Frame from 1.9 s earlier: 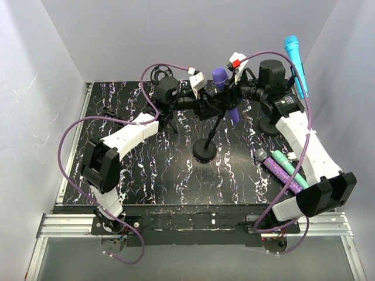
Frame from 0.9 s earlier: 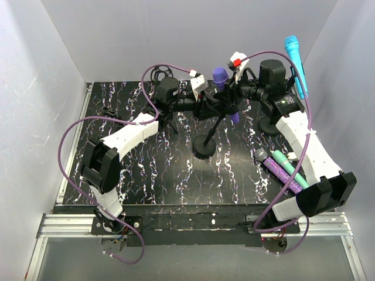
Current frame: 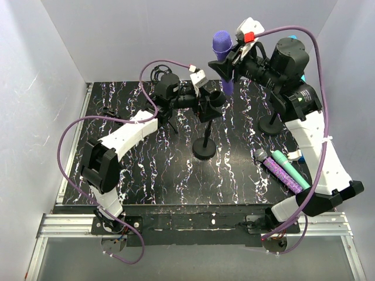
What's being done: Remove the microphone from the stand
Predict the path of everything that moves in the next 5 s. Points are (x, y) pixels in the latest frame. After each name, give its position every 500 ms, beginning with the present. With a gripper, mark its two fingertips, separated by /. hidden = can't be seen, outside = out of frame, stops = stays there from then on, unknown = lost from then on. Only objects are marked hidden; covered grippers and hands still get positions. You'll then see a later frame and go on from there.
purple microphone: (224, 62) (268, 85) (265, 166) (264, 176) stops
robot's left gripper: (215, 99)/(223, 114) (196, 83)/(210, 100) (187, 97)/(201, 114) (185, 99)/(198, 117) (195, 98)/(205, 116) (198, 96)/(207, 116) (179, 104)/(189, 126) (169, 116)/(180, 137) (170, 117)/(181, 137) (172, 114)/(184, 133) (188, 121)/(197, 133)
robot's right gripper: (210, 62)/(216, 54) (256, 81)/(265, 75) (254, 165)/(259, 159) (254, 177)/(258, 172) (254, 176)/(259, 169) (243, 150)/(250, 141) (216, 118)/(221, 109) (203, 118)/(205, 109) (198, 113)/(202, 104) (199, 104)/(202, 100) (208, 101)/(213, 100)

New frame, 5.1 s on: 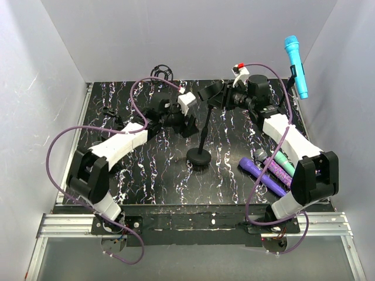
black round-base microphone stand: (204, 126) (205, 124) (206, 120) (207, 117) (206, 121) (204, 125) (203, 128) (203, 123) (203, 117) stops
robot's left gripper: (191, 121)/(199, 130) (205, 129)/(209, 133) (208, 139)/(209, 140) (205, 124)/(209, 126) (193, 129)/(203, 138) (203, 134)/(207, 139) (207, 138)/(210, 140) (198, 120)/(209, 127) (200, 123)/(204, 127) (206, 124)/(208, 126) (201, 119)/(209, 126)
robot's right gripper: (209, 101)/(213, 100) (212, 102)/(216, 102) (212, 104)/(216, 104) (220, 93)/(226, 95) (221, 104)/(225, 106) (212, 106)/(215, 107) (214, 102)/(219, 104) (221, 94)/(227, 97) (212, 92)/(216, 93) (218, 92)/(223, 95) (219, 92)/(225, 95)

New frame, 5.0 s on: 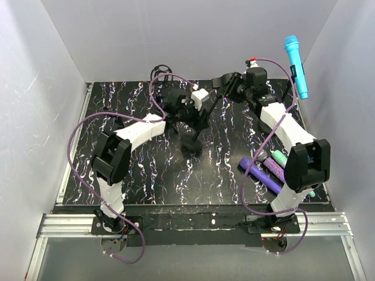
black round-base microphone stand: (205, 115) (205, 116) (205, 115) (202, 117) (205, 116) (207, 113) (207, 113) (210, 113) (211, 111) (206, 99) (203, 90)
robot's left gripper: (201, 118)/(208, 126) (207, 125)/(209, 128) (204, 118)/(208, 121) (201, 122)/(205, 127) (207, 126)/(209, 127) (207, 118)/(211, 121) (208, 121)/(210, 124) (210, 121)/(212, 122) (208, 114)/(211, 116) (194, 101)/(207, 112) (168, 96)/(184, 109)
robot's right gripper: (219, 92)/(224, 94) (213, 94)/(218, 95) (218, 92)/(224, 94) (208, 95)/(213, 95) (214, 94)/(219, 95) (222, 91)/(228, 93) (214, 90)/(220, 91) (220, 90)/(226, 92) (223, 89)/(229, 91) (212, 82)/(219, 82) (203, 66)/(210, 64)

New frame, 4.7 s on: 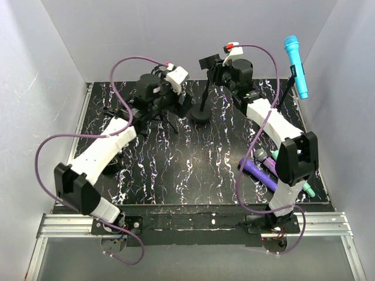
black round-base microphone stand: (204, 91) (202, 89) (201, 86) (200, 85) (201, 90) (202, 102) (203, 112) (203, 119) stops
robot's left gripper: (178, 92)/(193, 105) (165, 100)/(180, 112) (162, 98)/(178, 110) (165, 90)/(181, 102) (169, 84)/(185, 96) (184, 99)/(194, 112) (196, 119)/(205, 128) (203, 125)/(206, 127) (198, 120)/(201, 123) (190, 118)/(199, 124) (200, 123)/(204, 127)
robot's right gripper: (209, 71)/(216, 70) (202, 66)/(208, 65) (201, 68)/(207, 66) (200, 70)/(206, 67) (202, 73)/(208, 70) (214, 86)/(218, 85) (213, 96)/(216, 97) (215, 96)/(218, 97) (219, 98)/(224, 102) (219, 98)/(223, 101) (215, 98)/(219, 100)

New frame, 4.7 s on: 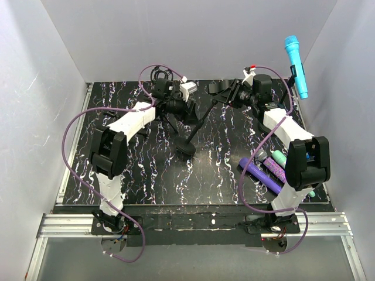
robot's left gripper: (194, 118)/(200, 123) (203, 126)/(205, 128) (206, 125)/(209, 127) (201, 113)/(213, 120) (187, 88)/(198, 100) (197, 80)/(203, 84) (193, 86)/(197, 88) (191, 86)/(195, 89) (195, 89)/(198, 92) (196, 96)/(199, 99) (188, 91)/(200, 99)
robot's right gripper: (215, 98)/(219, 100) (215, 100)/(219, 101) (219, 100)/(224, 103) (213, 92)/(219, 93) (204, 98)/(209, 95) (201, 103)/(206, 99) (201, 104)/(205, 99) (200, 104)/(205, 100) (198, 106)/(202, 101) (198, 113)/(202, 108) (199, 114)/(202, 110)

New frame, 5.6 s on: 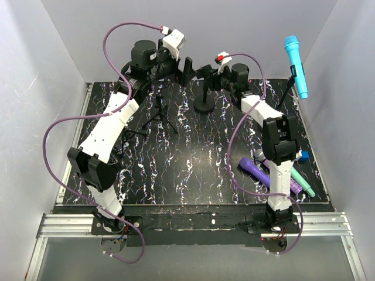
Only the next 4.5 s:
cyan microphone: (296, 66) (296, 66) (296, 66) (296, 66) (287, 68) (278, 70) (241, 83) (215, 94) (208, 97) (206, 97)
black round-base microphone stand: (278, 105) (278, 105) (278, 105) (278, 105) (268, 107) (258, 109) (226, 123) (209, 132) stops
robot's left gripper: (180, 60)/(196, 72) (173, 79)/(190, 90) (178, 85)/(194, 97) (181, 93)/(197, 104) (180, 93)/(196, 104) (181, 93)/(196, 105) (182, 93)/(196, 107) (180, 96)/(192, 109) (181, 96)/(193, 108) (181, 101)/(193, 112)
robot's right gripper: (205, 80)/(210, 77) (206, 82)/(219, 75) (247, 63)/(269, 55) (287, 66)/(310, 63) (289, 70)/(306, 68) (286, 74)/(295, 72) (234, 90)/(239, 84) (216, 104)/(218, 96) (205, 104)/(210, 87) (189, 96)/(195, 81)

